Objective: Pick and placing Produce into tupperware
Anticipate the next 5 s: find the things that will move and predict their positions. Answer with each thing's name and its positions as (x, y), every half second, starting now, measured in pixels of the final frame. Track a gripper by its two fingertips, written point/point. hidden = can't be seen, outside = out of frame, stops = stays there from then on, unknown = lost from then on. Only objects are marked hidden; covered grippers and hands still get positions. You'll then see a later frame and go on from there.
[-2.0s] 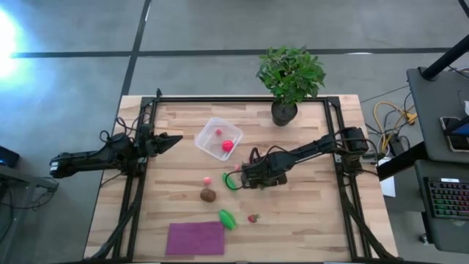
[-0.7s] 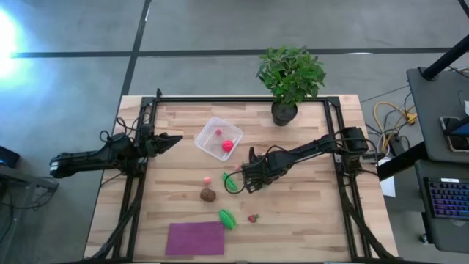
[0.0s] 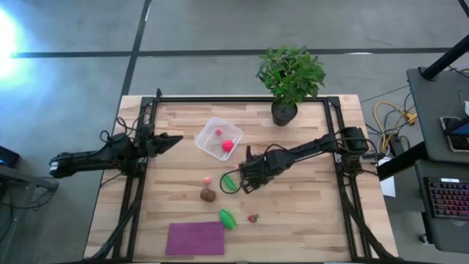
red strawberry: hidden (224, 141) hidden hidden hidden (218, 153) stops
right gripper: (250, 171)/(246, 177) (233, 147)/(229, 153) (221, 137)/(218, 143) (226, 136)/(220, 145) (237, 147)/(232, 157) (251, 155)/(247, 166) (256, 156)/(254, 167) (258, 154)/(257, 165) (256, 152)/(255, 163) stops

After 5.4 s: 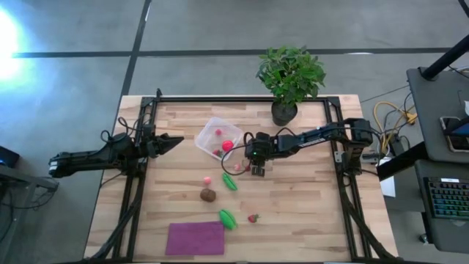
dark red grape: hidden hidden (249, 154) (227, 139) hidden (222, 155) stops
right gripper: (253, 155)/(252, 162) (253, 155)/(251, 161) (251, 151)/(249, 157) (229, 136)/(226, 142) (225, 138)/(223, 147) (240, 146)/(239, 155) (248, 158)/(246, 168) (247, 161)/(245, 170) stops

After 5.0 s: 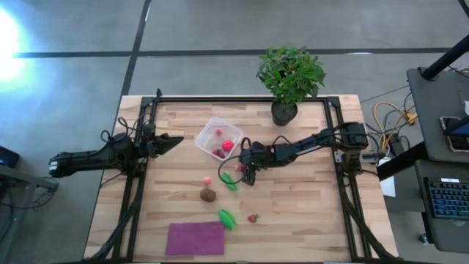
dark red grape: (244, 166) (244, 166) (244, 166) hidden hidden (203, 144) (210, 140) stops
right gripper: (245, 162)/(243, 171) (245, 163)/(243, 170) (245, 164)/(243, 169) (245, 161)/(243, 166) (236, 151)/(234, 157) (221, 136)/(218, 145) (235, 154)/(234, 164) (240, 161)/(237, 170) (235, 161)/(233, 171) (233, 163)/(231, 172) (232, 165)/(231, 171)

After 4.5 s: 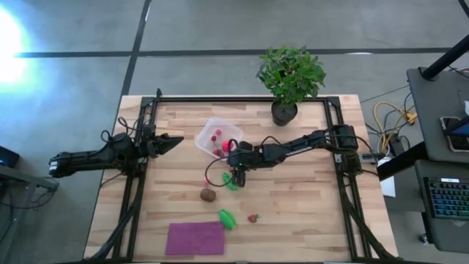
pink raspberry: (232, 167) (231, 168) (231, 168) hidden hidden hidden (220, 155) stops
right gripper: (233, 163)/(231, 172) (232, 165)/(231, 171) (232, 165)/(231, 171) (232, 162)/(231, 167) (242, 165)/(241, 172) (252, 168)/(252, 177) (261, 178)/(262, 189) (261, 203)/(261, 215) (258, 212)/(255, 224) (259, 213)/(256, 225) (258, 213)/(259, 225)

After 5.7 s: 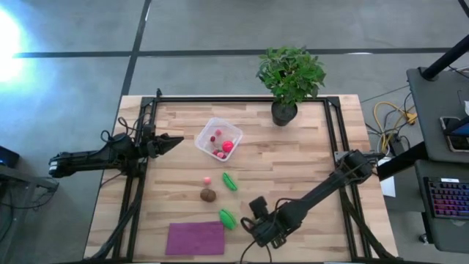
right gripper: (258, 213)/(264, 224) (253, 214)/(259, 225) (251, 213)/(257, 224) (251, 213)/(257, 224) (251, 212)/(255, 224) (253, 213)/(254, 223) (253, 215)/(254, 221) (253, 215)/(254, 221) (243, 194)/(242, 201) (223, 140)/(221, 147) (219, 133)/(216, 143)

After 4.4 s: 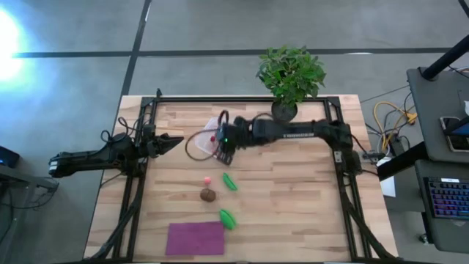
green pea pod: (229, 181) (229, 181) (229, 181) (229, 181) (229, 181) (229, 181) (228, 181) (227, 181) (227, 180) (221, 171) hidden
right gripper: (224, 142)/(222, 147) (218, 133)/(215, 143) (225, 131)/(224, 142) (226, 153)/(222, 163) (227, 175)/(221, 185) (229, 175)/(222, 184) (228, 175)/(222, 184) (228, 177)/(223, 184) (228, 177)/(224, 183) (223, 168)/(218, 173) (219, 128)/(215, 133)

